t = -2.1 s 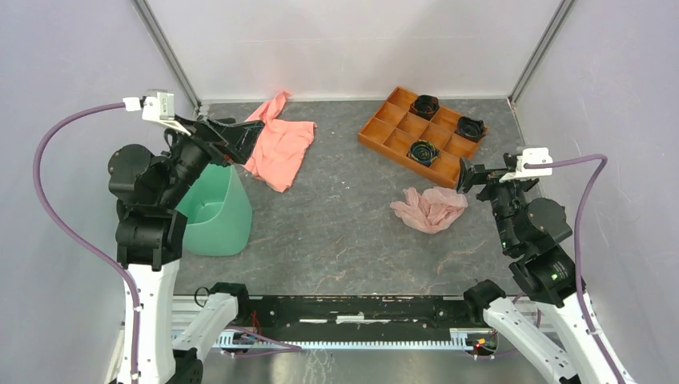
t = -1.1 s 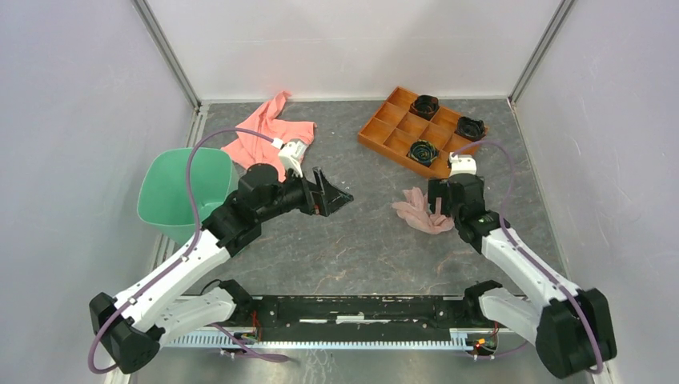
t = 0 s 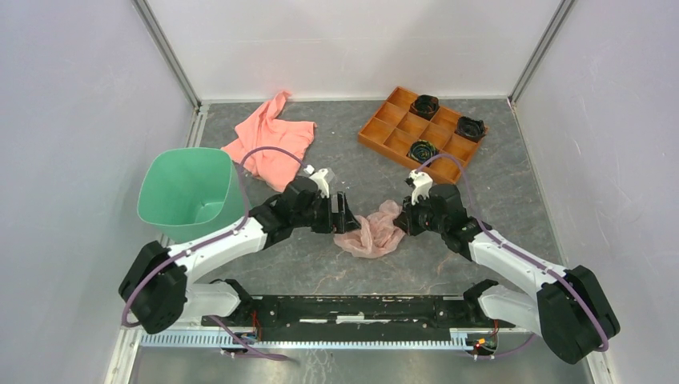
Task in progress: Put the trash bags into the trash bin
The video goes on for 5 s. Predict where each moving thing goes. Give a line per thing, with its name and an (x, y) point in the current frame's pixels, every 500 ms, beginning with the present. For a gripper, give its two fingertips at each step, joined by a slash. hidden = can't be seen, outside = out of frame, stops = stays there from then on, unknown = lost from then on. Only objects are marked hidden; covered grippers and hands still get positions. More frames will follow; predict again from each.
translucent pink trash bag: (372, 232) (369, 230) (364, 226) (359, 224) (354, 226) (366, 223) (359, 210) (344, 201) (347, 204) (352, 173) (355, 121)
robot's left gripper: (340, 226)/(360, 226) (353, 219)/(355, 219) (315, 191)/(315, 191) (323, 213)/(323, 213) (335, 205)/(335, 205) (335, 205)/(335, 205) (316, 216)/(334, 213) (323, 237)/(338, 227) (324, 216)/(325, 215) (318, 165)/(318, 165) (315, 170)/(315, 170)
robot's right gripper: (393, 222)/(393, 222) (395, 213)/(395, 213) (404, 197)/(404, 197) (402, 216)/(415, 209) (347, 246)/(360, 223) (339, 220)/(347, 212) (356, 194)/(356, 194) (353, 187)/(353, 187) (364, 193)/(364, 193) (391, 156)/(391, 156) (383, 177)/(383, 177)

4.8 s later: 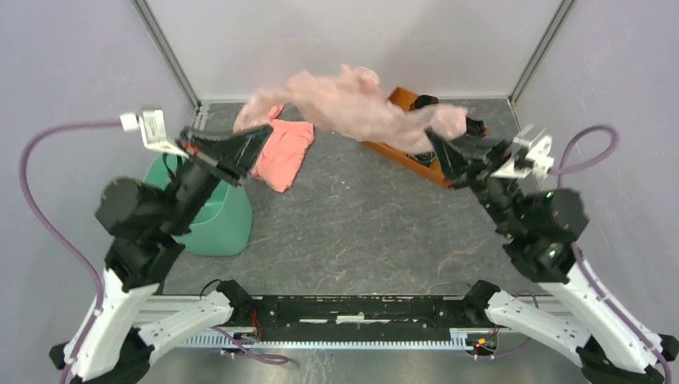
translucent pink trash bag: (355, 109) (355, 145) (355, 181) (340, 156) (356, 191) (319, 170) (337, 191) (347, 169) (359, 188) (383, 218) (393, 209)
green plastic trash bin: (196, 199) (196, 199) (196, 199) (196, 199) (196, 199) (196, 199) (196, 199) (196, 199) (196, 199) (200, 200) (223, 206)
robot's left gripper: (281, 124)/(281, 124) (326, 133)/(326, 133) (313, 230)/(313, 230) (278, 138)/(278, 138) (318, 206)/(318, 206) (310, 191)/(310, 191) (292, 138)/(292, 138) (312, 223)/(312, 223) (298, 183)/(315, 184) (235, 164)/(270, 158) (213, 175)/(237, 167)
robot's right gripper: (421, 126)/(421, 126) (378, 127)/(378, 127) (387, 232)/(387, 232) (427, 130)/(427, 130) (380, 204)/(380, 204) (385, 199)/(385, 199) (416, 145)/(416, 145) (389, 219)/(389, 219) (411, 188)/(411, 188) (440, 187)/(440, 187) (443, 189)/(443, 189)

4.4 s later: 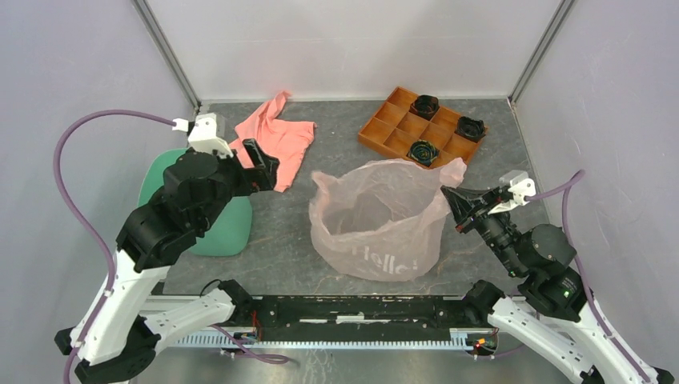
translucent pink trash bag: (382, 220) (391, 210) (401, 201) (415, 189) (474, 163) (518, 142) (472, 155) (443, 152) (432, 132) (404, 136) (386, 150)
green plastic trash bin: (196, 199) (220, 205) (243, 211) (279, 215) (310, 208) (336, 203) (340, 200) (352, 197) (365, 196) (371, 195) (371, 195)
robot's left gripper: (244, 163)/(277, 159) (205, 175)/(236, 164) (246, 184)/(246, 184) (316, 210)/(316, 210) (373, 214)/(376, 217) (319, 185)/(344, 199) (276, 216)/(302, 210) (320, 189)/(331, 188) (315, 183)/(342, 184) (264, 178)/(288, 181) (263, 139)/(291, 128)
robot's right gripper: (441, 185)/(441, 185) (442, 190)/(442, 190) (445, 175)/(445, 175) (471, 134)/(471, 134) (548, 113)/(548, 113) (509, 102)/(509, 102) (493, 109)/(493, 109) (496, 91)/(496, 91) (450, 53)/(450, 53) (377, 89)/(377, 89) (406, 135)/(406, 135)

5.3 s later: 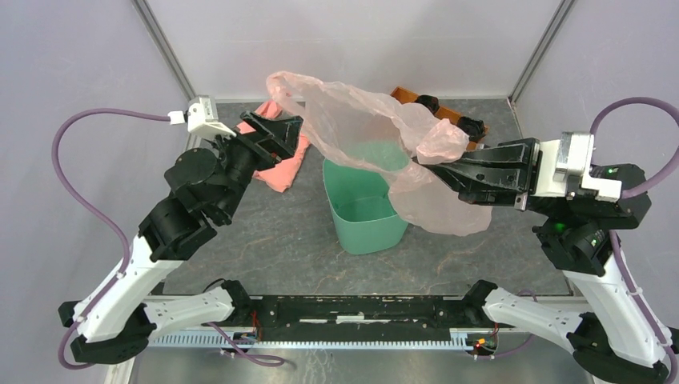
translucent pink trash bag: (387, 152) (367, 150) (347, 149) (343, 159) (341, 173) (338, 178) (336, 173) (342, 175) (349, 178) stops
robot's left gripper: (273, 128)/(300, 117) (291, 122)/(293, 122) (260, 143)/(260, 143) (258, 155)/(258, 155) (263, 153)/(263, 153) (262, 152)/(262, 152) (264, 152)/(264, 152) (282, 149)/(282, 149) (309, 159)/(309, 159) (306, 156)/(306, 156) (317, 155)/(317, 155)
robot's right gripper: (415, 151)/(415, 151) (401, 156)/(401, 156) (360, 96)/(360, 96) (359, 132)/(384, 107) (405, 170)/(431, 134) (398, 206)/(420, 173) (365, 164)/(371, 160) (369, 192)/(373, 190) (367, 190)/(386, 176) (365, 172)/(385, 147) (365, 173)/(365, 173)

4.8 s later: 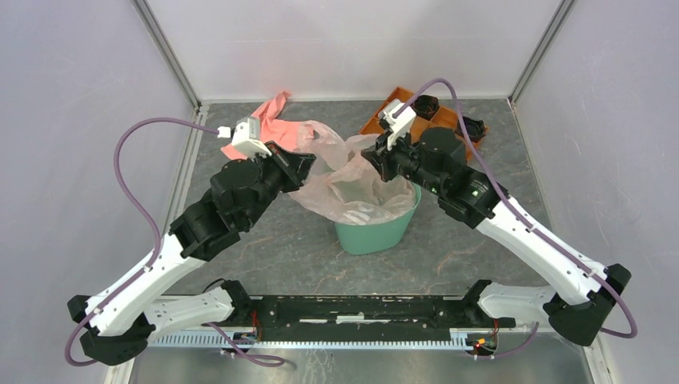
translucent pink trash bag: (350, 177) (350, 180) (350, 183) (357, 181) (372, 180) (365, 183) (358, 179) stops
robot's left gripper: (313, 155)/(313, 155) (320, 162)/(320, 162) (319, 170)/(319, 170) (339, 149)/(339, 149) (348, 144)/(348, 144) (322, 141)/(322, 141) (280, 142)/(304, 134) (353, 145)/(369, 167) (373, 149)/(382, 154) (379, 146)/(379, 146) (360, 142)/(360, 142)
robot's right gripper: (363, 152)/(363, 152) (359, 192)/(359, 192) (366, 210)/(366, 210) (378, 168)/(378, 168) (444, 153)/(444, 153) (425, 188)/(425, 188) (411, 138)/(411, 138) (397, 138)/(397, 138) (390, 141)/(390, 141) (386, 147)/(393, 141) (406, 181)/(428, 161)

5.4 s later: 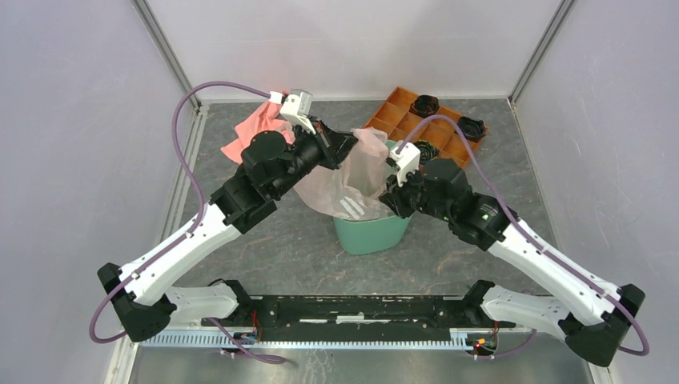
translucent pink trash bag: (348, 178) (360, 177) (372, 176) (369, 179) (360, 183) (356, 186) (365, 186) (372, 181) (375, 182) (370, 186) (366, 190)
robot's left gripper: (359, 134)/(359, 134) (360, 118)/(360, 118) (401, 150)/(401, 150) (411, 156)/(411, 156) (362, 157)/(391, 164) (276, 186)/(304, 179) (307, 181)/(309, 181) (321, 174)/(321, 174) (317, 178)/(317, 178) (315, 179)/(315, 179) (309, 195)/(309, 195)
robot's right gripper: (381, 196)/(383, 193) (382, 194)/(400, 182) (415, 166)/(444, 153) (418, 144)/(434, 144) (415, 154)/(415, 154) (424, 183)/(424, 183) (451, 180)/(451, 180) (455, 176)/(478, 168) (423, 176)/(452, 146) (403, 177)/(412, 167) (411, 215)/(411, 215)

